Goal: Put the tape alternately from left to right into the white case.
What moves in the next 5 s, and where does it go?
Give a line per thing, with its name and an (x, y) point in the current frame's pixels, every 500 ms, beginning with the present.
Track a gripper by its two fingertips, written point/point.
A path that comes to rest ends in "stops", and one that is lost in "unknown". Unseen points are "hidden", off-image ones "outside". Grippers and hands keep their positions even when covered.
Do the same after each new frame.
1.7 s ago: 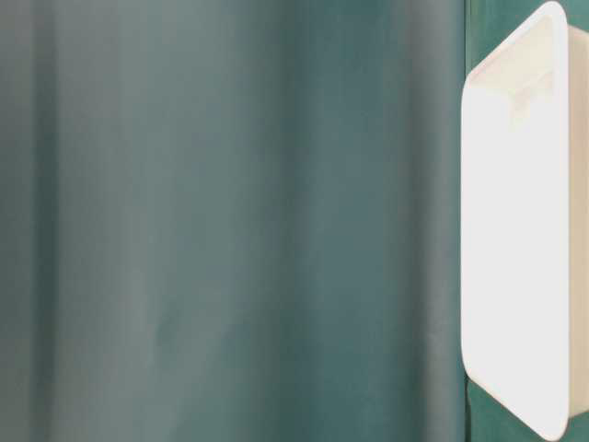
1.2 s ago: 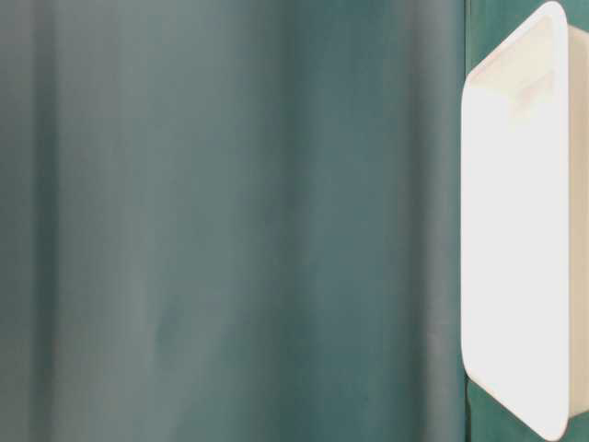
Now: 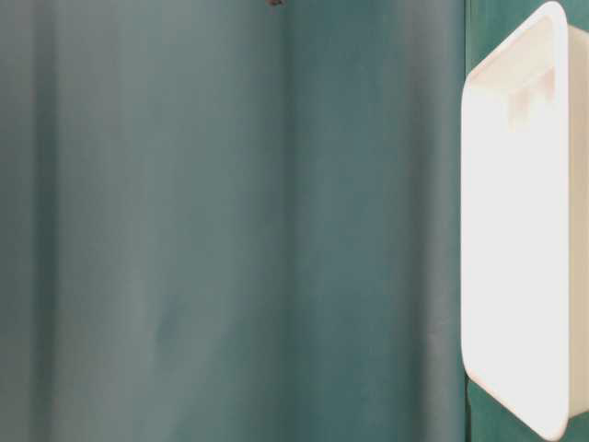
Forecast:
right gripper: (273, 4)/(281, 1) (344, 47)/(365, 24) (403, 82)/(436, 49) (424, 90)/(461, 58) (429, 88)/(466, 54) (437, 82)/(474, 42) (457, 61)/(493, 12) (496, 27)/(527, 2) outside outside outside
left gripper: outside (456, 440)/(492, 440) (459, 435)/(498, 440) (462, 432)/(502, 440) (463, 432)/(502, 440) (463, 432)/(502, 440) (463, 432)/(502, 440) (464, 433)/(503, 440) (471, 434)/(509, 440) (481, 434)/(519, 440) (487, 435)/(525, 440)

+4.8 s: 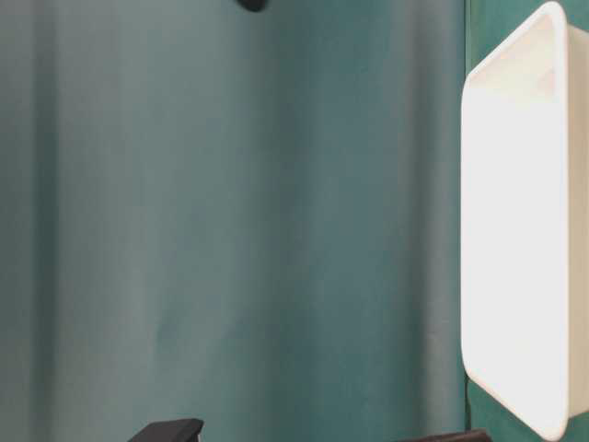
black tape roll: hidden hidden hidden hidden hidden (583, 18) (548, 65) (486, 113) (495, 119) (515, 114) (515, 114)
right gripper: outside outside outside outside outside (569, 26)/(585, 9) (516, 78)/(538, 64) (456, 123)/(471, 116) (472, 122)/(484, 120) (494, 118)/(505, 114) (494, 118)/(506, 114)

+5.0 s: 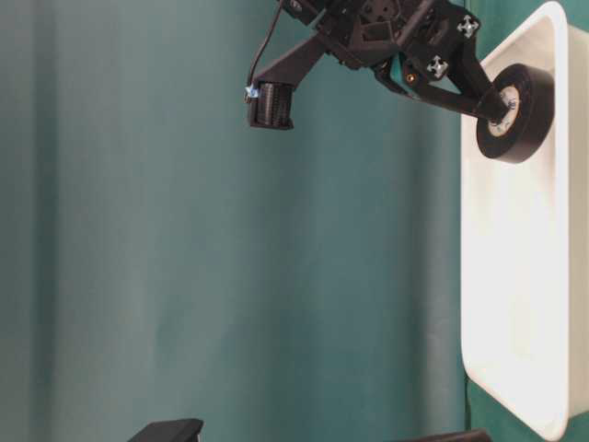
black tape roll: (515, 114) (549, 118) stops
right gripper: (494, 118)/(506, 114) (498, 121)/(507, 118) (471, 128)/(481, 127) (408, 143)/(435, 136) (411, 114)/(442, 85) (414, 113)/(445, 82) (418, 113)/(449, 83) (421, 113)/(452, 83) (430, 113)/(464, 83) stops
left gripper: (487, 435)/(525, 440) (487, 435)/(525, 440) (489, 437)/(526, 440) (491, 440)/(529, 440) (492, 438)/(530, 440) (497, 440)/(534, 440) outside outside outside outside outside

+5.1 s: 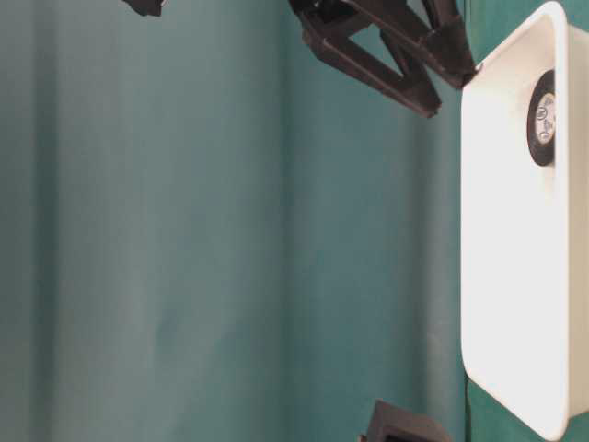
red tape roll: hidden hidden hidden hidden (530, 403) (495, 304) (509, 247) (522, 239) (536, 231) (547, 225) (547, 225)
right gripper: (433, 113)/(467, 82) (444, 112)/(480, 82) (444, 112)/(480, 82) (444, 112)/(480, 82) (444, 112)/(480, 82) (444, 112)/(480, 82) (444, 112)/(480, 82) (446, 110)/(482, 80) (448, 109)/(484, 78) stops
left gripper: outside outside outside outside (494, 399)/(513, 413) (466, 298)/(486, 308) (479, 242)/(499, 247) (477, 236)/(506, 242) (475, 231)/(513, 236) (475, 235)/(521, 242) (482, 274)/(533, 295)

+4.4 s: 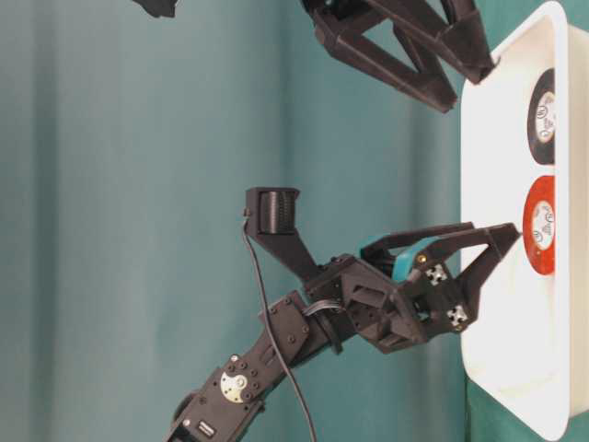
right gripper: (450, 108)/(486, 76) (450, 108)/(486, 76) (450, 108)/(486, 76) (450, 108)/(486, 76) (450, 108)/(486, 76) (500, 109)/(548, 64) (562, 127)/(587, 75) (587, 147)/(587, 103) (587, 152)/(587, 115) (587, 154)/(587, 127) (587, 160)/(587, 140)
left gripper: (473, 227)/(518, 231) (481, 266)/(531, 284) (489, 306)/(543, 337) (512, 361)/(571, 404) (528, 384)/(586, 430) (529, 385)/(587, 432) (530, 385)/(587, 432) (530, 385)/(587, 432) (530, 385)/(587, 432) (533, 389)/(587, 436) (534, 389)/(587, 436)

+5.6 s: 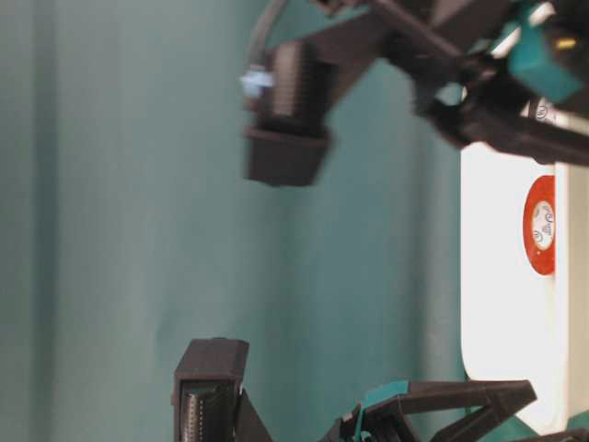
blue tape roll: hidden (576, 142) (534, 154) (441, 175) (431, 147) (471, 137) (486, 136) (493, 136) (507, 139) (519, 141) (519, 141)
right gripper: (587, 173)/(587, 152) (538, 180)/(572, 157) (482, 184)/(511, 166) (406, 184)/(426, 177) (405, 151)/(420, 146) (448, 139)/(461, 136) (466, 136)/(477, 135) (465, 137)/(476, 136) (458, 141)/(468, 139) (440, 140)/(452, 137) (379, 123)/(405, 113)
left gripper: (534, 389)/(587, 436) (534, 389)/(587, 436) (534, 389)/(587, 436) (538, 395)/(587, 440) (538, 395)/(587, 440) (538, 394)/(587, 440) (538, 394)/(587, 440) (539, 394)/(587, 440) (540, 395)/(587, 440) stops

